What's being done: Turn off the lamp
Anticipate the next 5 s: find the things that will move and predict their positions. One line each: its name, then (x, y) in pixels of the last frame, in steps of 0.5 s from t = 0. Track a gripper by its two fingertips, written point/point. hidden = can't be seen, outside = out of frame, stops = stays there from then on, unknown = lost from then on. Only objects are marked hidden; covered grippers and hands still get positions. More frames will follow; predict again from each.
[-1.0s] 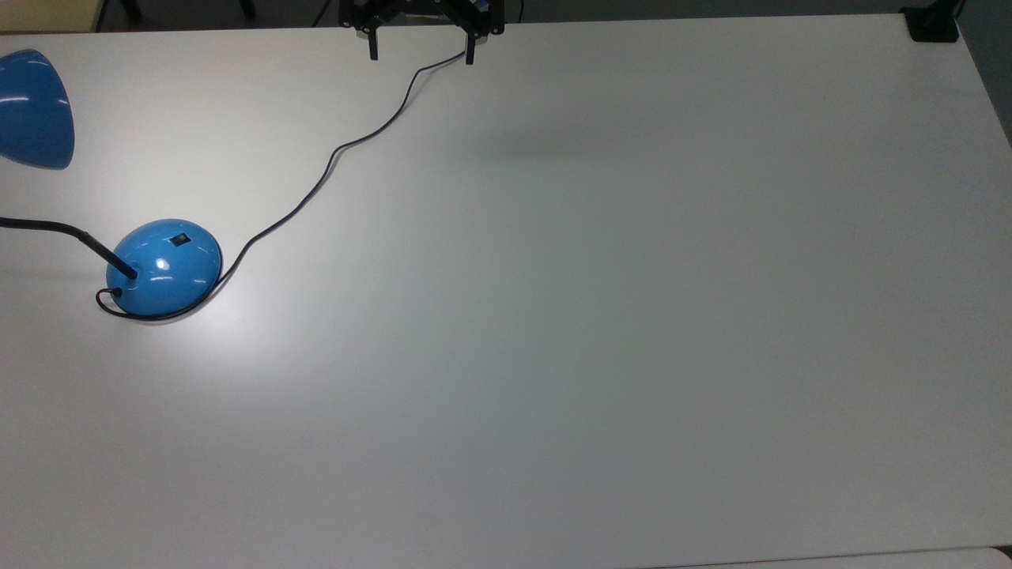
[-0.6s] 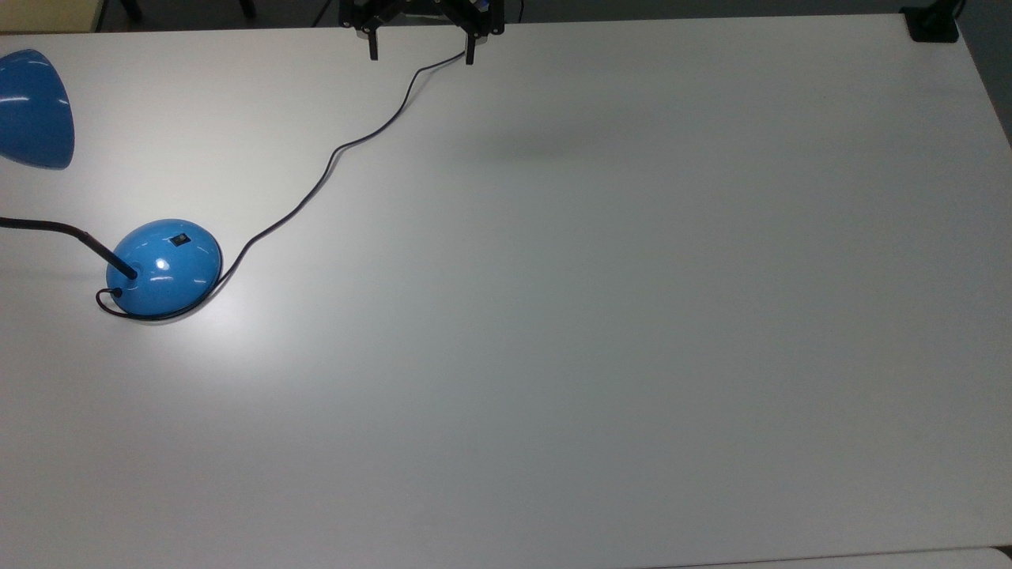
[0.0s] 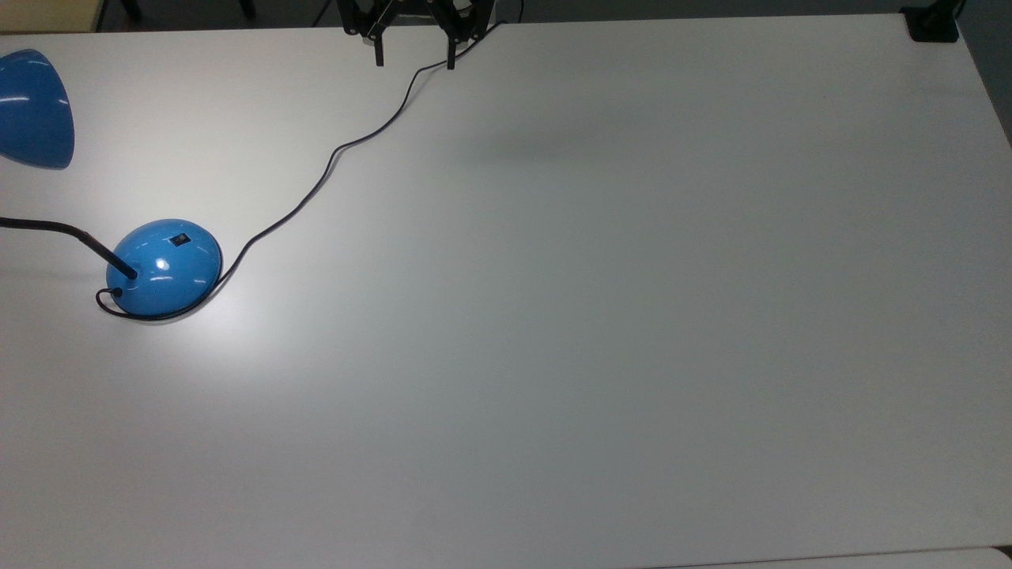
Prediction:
gripper: (382, 56)/(450, 59) (413, 62)/(414, 62) (413, 63)/(414, 63) (396, 94)/(396, 94) (352, 196)/(353, 196) (256, 240)/(256, 241) (204, 240)/(204, 240) (184, 237)/(184, 238) (182, 237)/(182, 238) (186, 236)/(186, 236) (249, 231)/(250, 231)

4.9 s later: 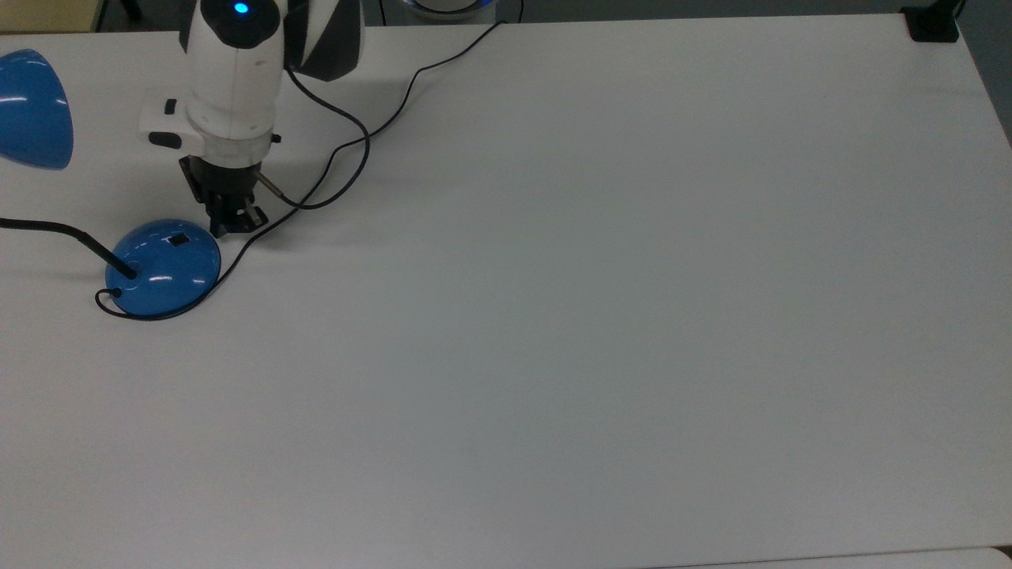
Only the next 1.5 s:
gripper: (220, 232)/(221, 233) (341, 211)/(342, 211) (406, 144)/(416, 146) (417, 82)/(484, 84)

